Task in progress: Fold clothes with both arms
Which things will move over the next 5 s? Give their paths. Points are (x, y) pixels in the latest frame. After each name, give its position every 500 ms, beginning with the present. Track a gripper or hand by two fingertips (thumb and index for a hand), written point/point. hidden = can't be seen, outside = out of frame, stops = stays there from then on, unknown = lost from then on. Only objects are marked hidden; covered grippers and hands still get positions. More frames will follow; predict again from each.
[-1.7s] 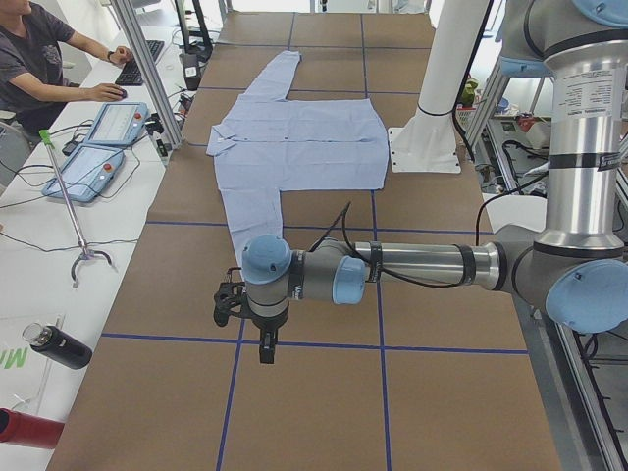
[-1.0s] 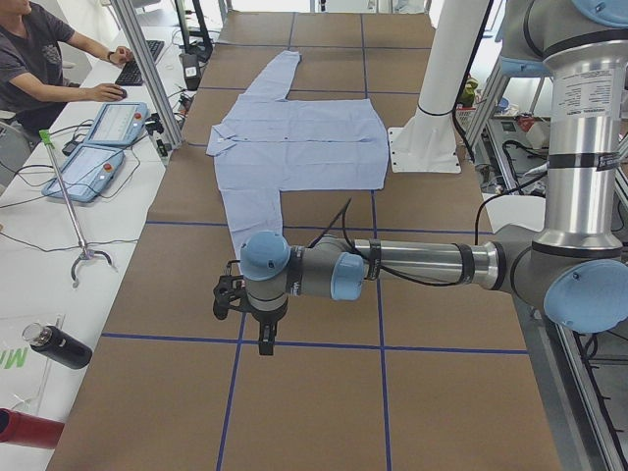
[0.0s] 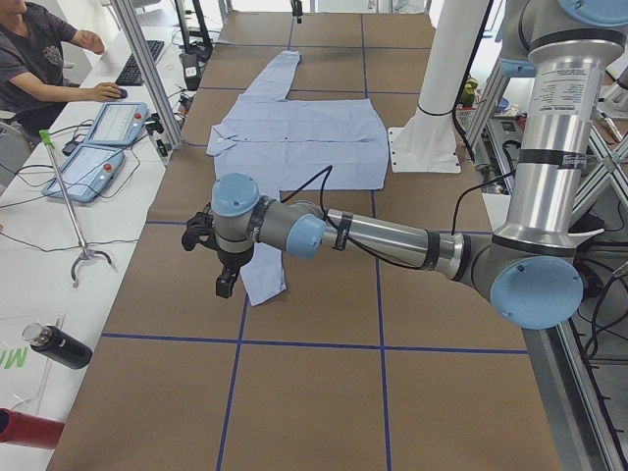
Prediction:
hand on the left: (96, 51)/(103, 51) (79, 35)/(81, 32) (63, 19)/(60, 13) (53, 10)/(47, 2) stops
robot's right gripper: (300, 25)/(295, 18) (294, 42)/(291, 36) (297, 51)/(294, 44) (297, 58)/(294, 51) (298, 59)/(295, 51) (299, 59)/(296, 52) (296, 59)/(295, 56) (289, 54)/(289, 53) (282, 41)/(282, 40) (261, 34)/(260, 34) (254, 53)/(253, 53)

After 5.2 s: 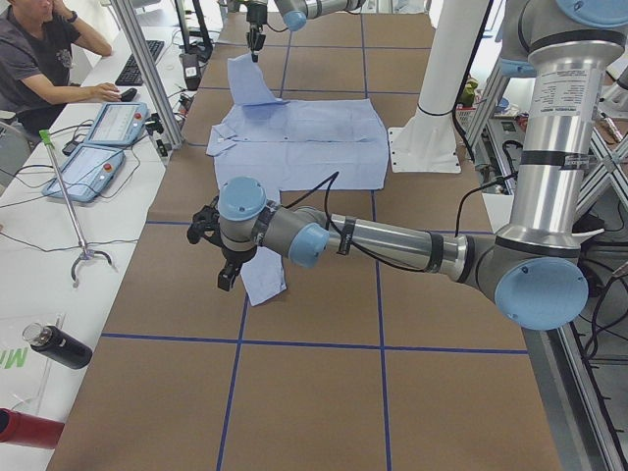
robot's left gripper: (230, 284)/(246, 255) (233, 283)/(249, 253) (234, 282)/(250, 253) (234, 283)/(250, 253) (233, 282)/(250, 252) (233, 281)/(249, 251) (232, 280)/(248, 251) (236, 279)/(247, 250) (251, 281)/(255, 254) (261, 301)/(261, 276) (263, 303)/(264, 281)
robot's right gripper: (255, 63)/(254, 63) (257, 100)/(256, 100) (256, 133)/(255, 132) (259, 153)/(257, 150) (265, 159)/(256, 146) (263, 155)/(254, 141) (266, 134)/(259, 121) (268, 99)/(264, 87) (274, 65)/(273, 55) (281, 53)/(280, 45) (282, 52)/(281, 44)

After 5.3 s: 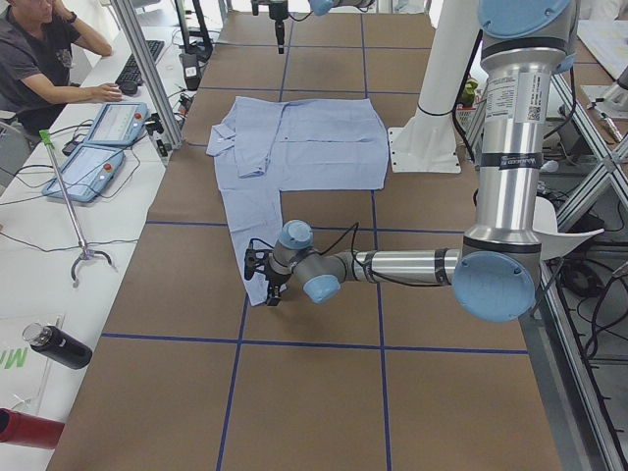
light blue shirt: (290, 162) (290, 162) (290, 162) (291, 162) (291, 160) (291, 159) (293, 155) (294, 150) (296, 145) stops
robot's left gripper: (267, 302)/(268, 281) (273, 300)/(274, 281) (278, 294)/(278, 282) (278, 295)/(279, 283) (280, 293)/(280, 282) (281, 270)/(281, 269) (279, 212)/(279, 211) (258, 150)/(258, 150) (249, 99)/(249, 98) (257, 77)/(256, 77) (251, 90)/(251, 89)
robot's right gripper: (282, 54)/(281, 45) (282, 55)/(281, 46) (282, 56)/(281, 47) (282, 57)/(281, 48) (282, 57)/(281, 48) (282, 57)/(281, 48) (282, 54)/(281, 46) (290, 48)/(290, 40) (302, 38)/(300, 28) (303, 32)/(301, 23) (302, 32)/(300, 23)

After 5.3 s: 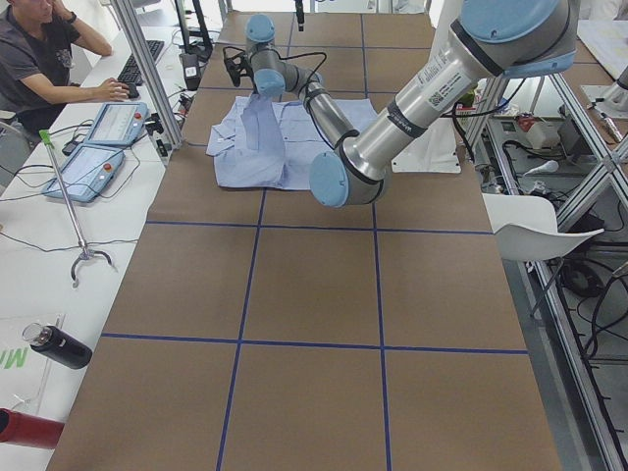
robot's left gripper: (258, 92)/(258, 92) (272, 101)/(272, 100) (271, 113)/(271, 112) (284, 106)/(283, 90) (288, 105)/(287, 84) (282, 117)/(279, 98) (280, 121)/(276, 108) (275, 120)/(272, 112) (267, 123)/(265, 116) (270, 116)/(268, 110) (274, 115)/(272, 110)

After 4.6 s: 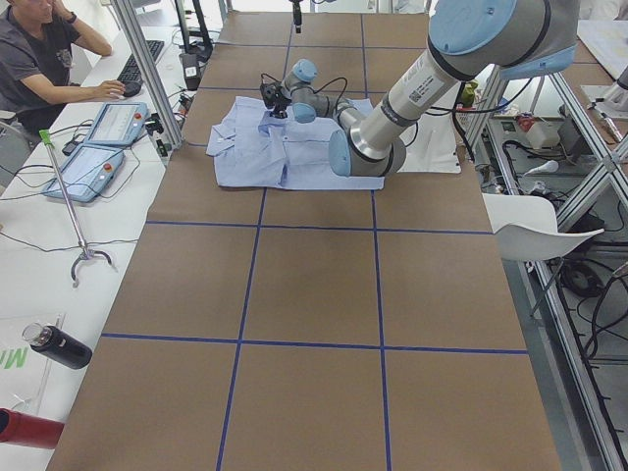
robot's left gripper: (271, 116)/(269, 110) (274, 115)/(272, 110) (271, 111)/(271, 111) (267, 98)/(267, 98) (268, 95)/(268, 95) (274, 97)/(274, 97) (285, 101)/(286, 101) (288, 105)/(290, 98) (289, 112)/(293, 93) (289, 126)/(293, 106) (295, 134)/(299, 113)
robot's right gripper: (299, 34)/(297, 26) (299, 34)/(297, 26) (299, 34)/(297, 26) (299, 34)/(297, 26) (299, 34)/(297, 26) (299, 35)/(297, 26) (299, 35)/(297, 26) (299, 35)/(297, 26) (299, 35)/(298, 27) (304, 32)/(303, 25) (321, 52)/(321, 48)

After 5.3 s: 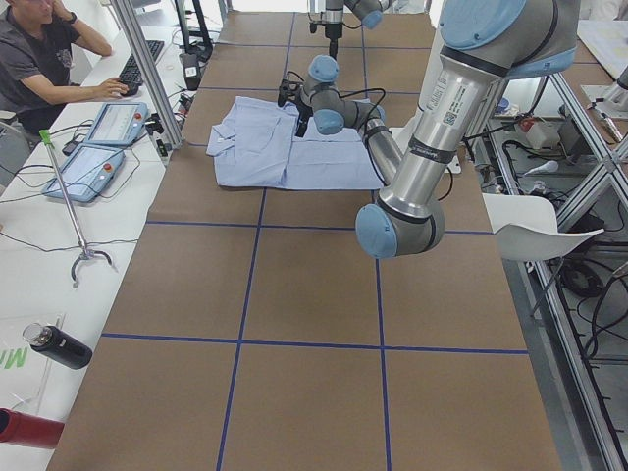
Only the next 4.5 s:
robot's left gripper: (297, 135)/(301, 114) (298, 140)/(302, 119) (299, 140)/(303, 119) (299, 140)/(303, 118) (299, 140)/(303, 118) (298, 140)/(303, 118) (298, 140)/(303, 119) (298, 141)/(302, 119) (299, 146)/(303, 125) (325, 175)/(325, 155)
robot's right gripper: (332, 69)/(333, 64) (353, 95)/(353, 87) (362, 103)/(363, 94) (364, 104)/(365, 96) (365, 105)/(365, 98) stops

